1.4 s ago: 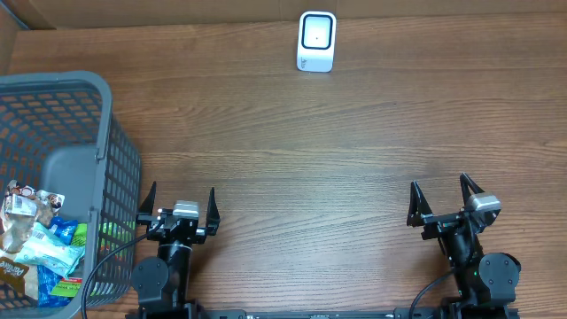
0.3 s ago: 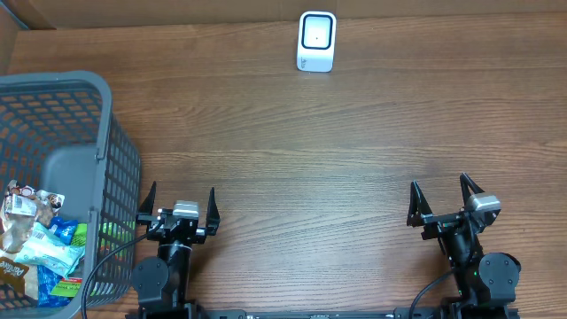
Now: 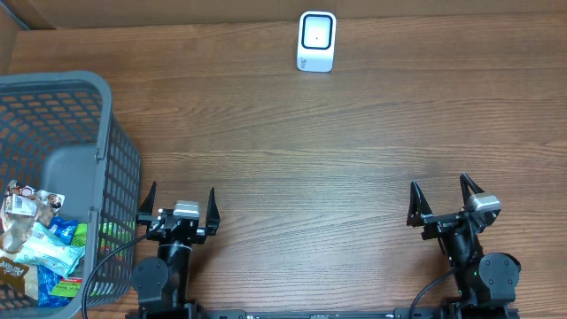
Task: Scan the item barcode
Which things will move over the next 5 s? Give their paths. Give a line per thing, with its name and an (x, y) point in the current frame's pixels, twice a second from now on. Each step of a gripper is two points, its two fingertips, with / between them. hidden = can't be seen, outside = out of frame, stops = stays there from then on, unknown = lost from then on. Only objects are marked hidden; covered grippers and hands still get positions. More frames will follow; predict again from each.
robot's left gripper: (159, 184)/(208, 189) (159, 184)/(208, 190) (160, 185)/(208, 188) (160, 186)/(208, 187) (159, 186)/(207, 186) (158, 186)/(206, 186) (139, 164)/(193, 163) (108, 107)/(169, 105) (110, 102)/(169, 97) (79, 142)/(129, 118) (9, 196)/(53, 142)
robot's right gripper: (411, 187)/(459, 177) (411, 187)/(459, 177) (411, 187)/(459, 177) (411, 187)/(459, 177) (413, 186)/(461, 176) (421, 181)/(472, 174) (434, 168)/(491, 160) (444, 122)/(505, 115) (421, 92)/(474, 84) (413, 95)/(464, 87) (413, 99)/(463, 92)

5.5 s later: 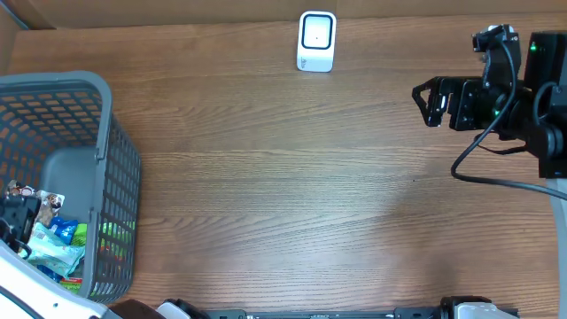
teal snack packet: (49, 251) (49, 251) (56, 245) (49, 191) (92, 119) (245, 122) (301, 157) (308, 163) stops
robot's left gripper: (17, 281)/(32, 223) (39, 279)/(53, 230) (54, 267)/(65, 242) (58, 193)/(59, 191) (80, 61)/(82, 60) (260, 109)/(261, 110) (290, 157)/(316, 163) (238, 101)/(277, 99) (35, 142)/(94, 106) (14, 268)/(34, 210) (81, 284)/(92, 237)
robot's right gripper: (412, 101)/(462, 95) (405, 103)/(452, 100) (405, 103)/(451, 100) (405, 103)/(451, 100) (405, 103)/(451, 100) (404, 107)/(451, 104) (404, 108)/(451, 105) stops

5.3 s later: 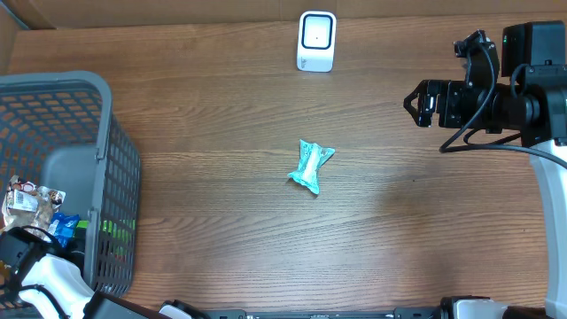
green snack bag: (81, 258) (82, 253) (84, 244) (84, 244) (84, 244) (85, 244) (87, 244) (81, 162) (129, 122) (259, 144) (273, 162)
robot's left gripper: (94, 287)/(104, 242) (104, 258)/(104, 257) outside (42, 246)/(55, 195) (87, 267)/(99, 223) (95, 259)/(103, 235) (107, 240)/(107, 239) (21, 165)/(21, 165) (151, 107)/(151, 107) (258, 145)/(258, 145) (253, 148)/(290, 145)

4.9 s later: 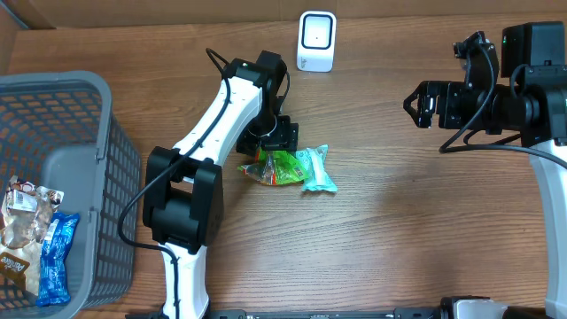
blue Oreo pack: (56, 259) (56, 259) (56, 259) (56, 259) (56, 214) (73, 155) (123, 101) (190, 136) (195, 138) stops
robot's left gripper: (258, 154)/(290, 153) (157, 104)/(204, 89) (12, 243)/(41, 190) (61, 257)/(82, 221) (75, 217)/(76, 216) (53, 139)/(53, 138) (137, 95)/(137, 95) (194, 95)/(208, 94) (141, 106)/(175, 93) (9, 169)/(69, 134) (3, 190)/(54, 159)

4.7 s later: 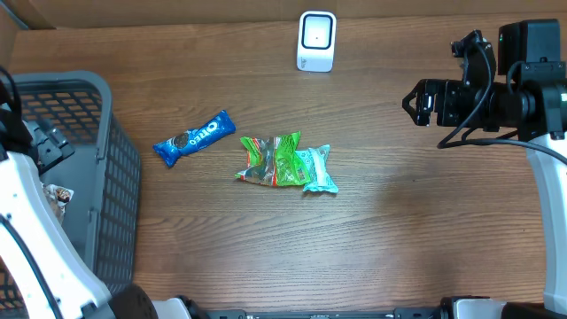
beige and brown snack pouch: (34, 230) (34, 230) (34, 230) (34, 230) (34, 230) (34, 230) (34, 230) (38, 230) (46, 219) (33, 180) (26, 139)
robot's left gripper: outside/(51, 156) (7, 178)/(58, 153) (34, 167)/(80, 156) (22, 178)/(66, 166) outside/(45, 162) outside/(36, 188) outside/(41, 186) (11, 206)/(50, 191) (40, 203)/(40, 203) (26, 179)/(26, 179) outside

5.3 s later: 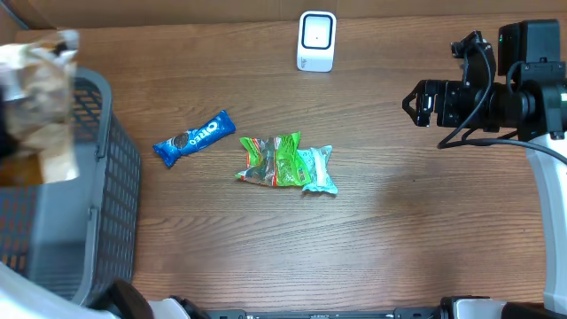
beige and brown snack pouch: (34, 110) (177, 103) (262, 116) (303, 127) (321, 122) (324, 111) (328, 106) (333, 101) (342, 101) (345, 95) hidden
robot's left gripper: outside (163, 79)/(164, 79) (271, 87)/(271, 87) (301, 108)/(301, 108) (327, 96)/(327, 96) (330, 80)/(330, 80) (336, 77)/(336, 77) (326, 77)/(336, 65) (273, 41)/(304, 31) (177, 72)/(232, 61) (162, 71)/(219, 60)
robot's right gripper: (403, 113)/(449, 111) (403, 114)/(449, 112) (403, 114)/(449, 112) (402, 113)/(448, 113) (376, 119)/(406, 123) (359, 104)/(374, 104) (343, 100)/(350, 99) (345, 98)/(347, 98) (355, 97)/(357, 97) (358, 96)/(360, 94) (365, 52)/(369, 51)

